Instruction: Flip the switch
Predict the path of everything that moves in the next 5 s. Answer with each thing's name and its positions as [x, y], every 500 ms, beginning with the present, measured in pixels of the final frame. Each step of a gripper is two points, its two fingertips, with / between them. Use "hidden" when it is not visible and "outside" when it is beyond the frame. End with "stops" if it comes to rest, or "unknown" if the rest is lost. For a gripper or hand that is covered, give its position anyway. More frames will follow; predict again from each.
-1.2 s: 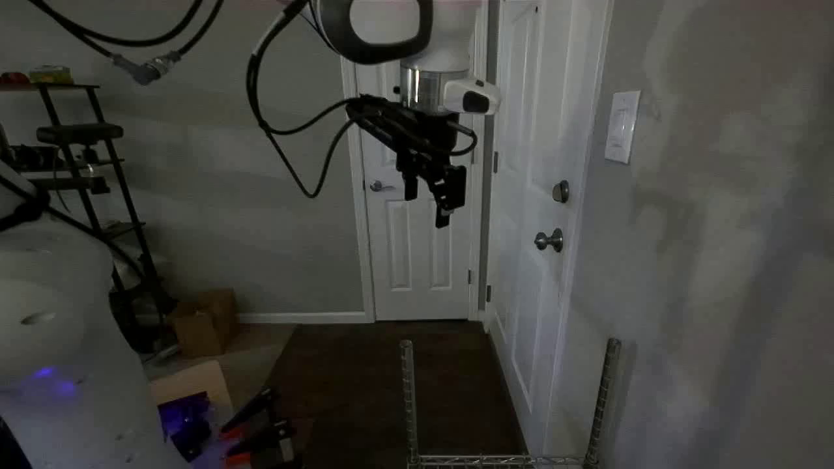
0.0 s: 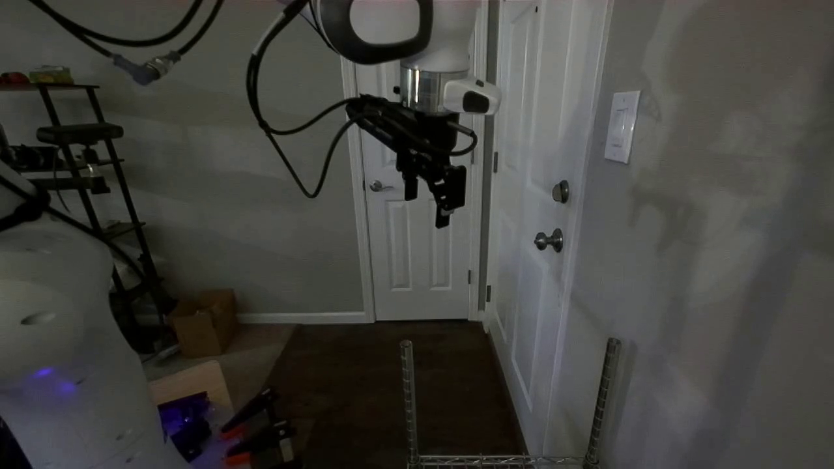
black robot gripper: [442, 225]/[410, 198] [466, 236]/[448, 220] [489, 247]/[485, 242] [542, 221]/[539, 218] [579, 197]/[575, 194] [591, 168]/[587, 165] [599, 144]/[595, 141] [606, 130]/[602, 128] [610, 122]/[607, 120] [615, 119]/[611, 116] [618, 116]/[615, 113]

